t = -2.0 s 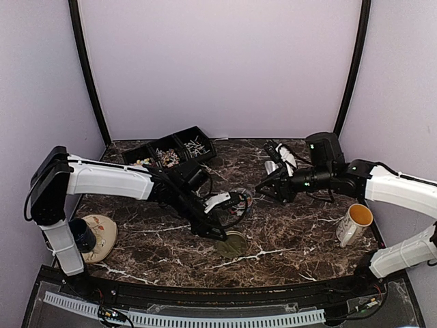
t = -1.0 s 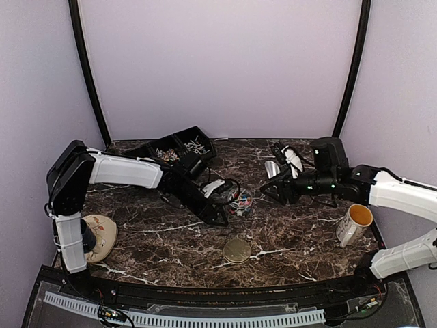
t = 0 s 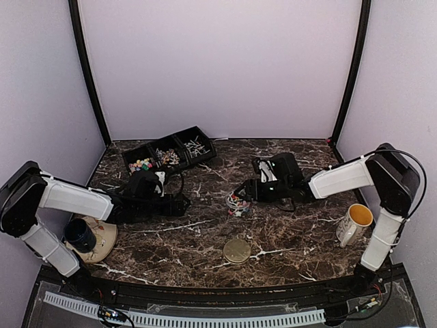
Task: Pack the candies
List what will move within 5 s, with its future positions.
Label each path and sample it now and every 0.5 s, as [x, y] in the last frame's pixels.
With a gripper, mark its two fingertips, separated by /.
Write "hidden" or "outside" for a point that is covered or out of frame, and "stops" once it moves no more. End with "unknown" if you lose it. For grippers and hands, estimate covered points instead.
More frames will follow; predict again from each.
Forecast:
clear jar of colorful candies: [238, 204] [219, 210] stops
round gold lid: [237, 251] [237, 251] [237, 251] [237, 251] [237, 251] [237, 251] [237, 251] [236, 250] [232, 235] [226, 207] [221, 200]
robot's left gripper: [168, 202]/[190, 202] [165, 195]/[186, 195] [165, 195]/[186, 195] [167, 196]/[187, 196] [167, 198]/[187, 198] [168, 199]/[187, 200] [168, 200]/[187, 200] [168, 200]/[188, 201] [174, 206]/[193, 207] [185, 209]/[200, 215] [189, 210]/[202, 217]
robot's right gripper: [235, 193]/[249, 195] [218, 200]/[232, 198] [233, 234]/[245, 213] [239, 264]/[244, 237] [234, 264]/[240, 237] [233, 262]/[238, 236] [232, 263]/[238, 237] [232, 262]/[238, 239] [232, 253]/[238, 229] [222, 212]/[232, 190] [216, 210]/[225, 189]

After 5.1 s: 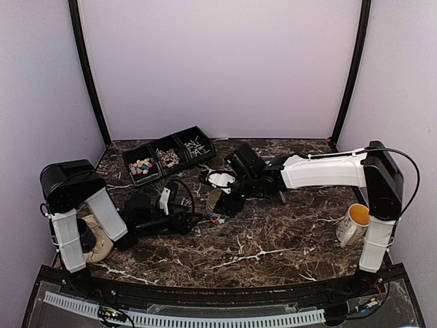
clear jar of colorful candies: [219, 210] [219, 210] [219, 210] [222, 211] [225, 213] [232, 216] [237, 220] stops
round gold lid: [221, 201] [219, 203] [219, 203] [222, 204] [225, 206] [233, 210] [238, 213] stops
robot's left gripper: [189, 209]/[202, 217] [188, 207]/[201, 215] [188, 207]/[201, 215] [188, 207]/[201, 215] [189, 207]/[202, 214] [207, 208]/[215, 222] [224, 215]/[227, 237] [232, 213]/[236, 236] [236, 213]/[239, 235] stops
robot's right gripper: [215, 210]/[224, 190] [214, 213]/[223, 193] [214, 212]/[223, 194] [213, 211]/[224, 194] [212, 210]/[227, 194] [226, 219]/[240, 202] [229, 221]/[243, 205] [231, 224]/[245, 207] [231, 225]/[246, 207] [233, 228]/[249, 208] [241, 233]/[253, 210]

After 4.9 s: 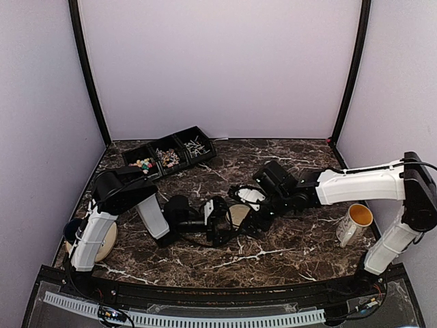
robot's right gripper: [239, 232]/[252, 210] [242, 225]/[251, 200] [240, 226]/[245, 199] [237, 230]/[238, 205] [238, 231]/[239, 208] [237, 230]/[239, 209] [238, 231]/[240, 210] [237, 232]/[240, 210] [235, 231]/[242, 210] [231, 228]/[243, 209] [229, 225]/[246, 208]

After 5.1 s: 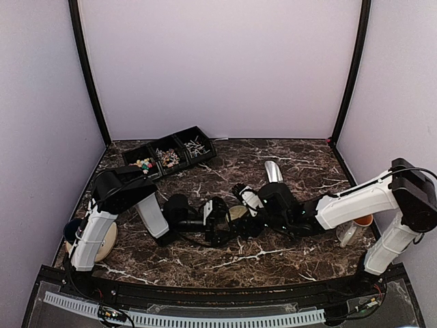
robot's right gripper: [229, 225]/[247, 208] [231, 228]/[249, 210] [233, 232]/[251, 213] [234, 236]/[253, 217] [237, 249]/[253, 227] [250, 209]/[270, 193] [238, 194]/[252, 186] [234, 196]/[243, 192] [234, 200]/[240, 197] [234, 202]/[239, 200] [236, 203]/[239, 201]

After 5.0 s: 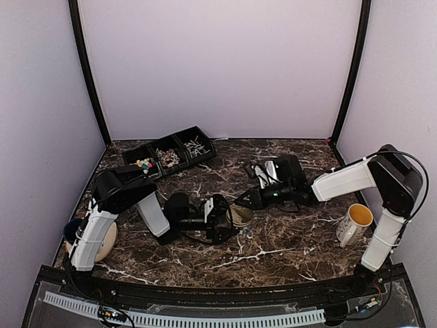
robot's right gripper: [235, 203]/[239, 201] [239, 204]/[243, 202] [245, 207]/[249, 205] [250, 214]/[253, 212] [249, 221]/[253, 219] [252, 215]/[257, 211] [234, 200]/[240, 196] [229, 202]/[233, 198] stops

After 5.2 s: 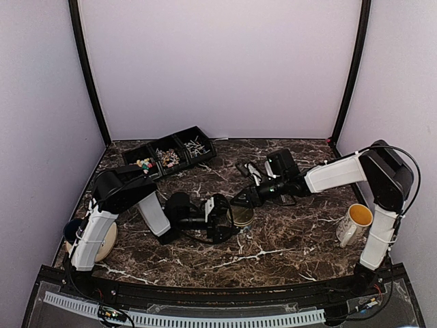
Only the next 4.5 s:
robot's right gripper: [232, 203]/[235, 200] [235, 203]/[238, 201] [236, 205]/[240, 202] [232, 196]/[236, 193] [233, 201]/[236, 198] [235, 204]/[238, 201] [240, 205]/[243, 203] [249, 208]/[251, 207] [251, 212]/[253, 210] [255, 230]/[258, 227]

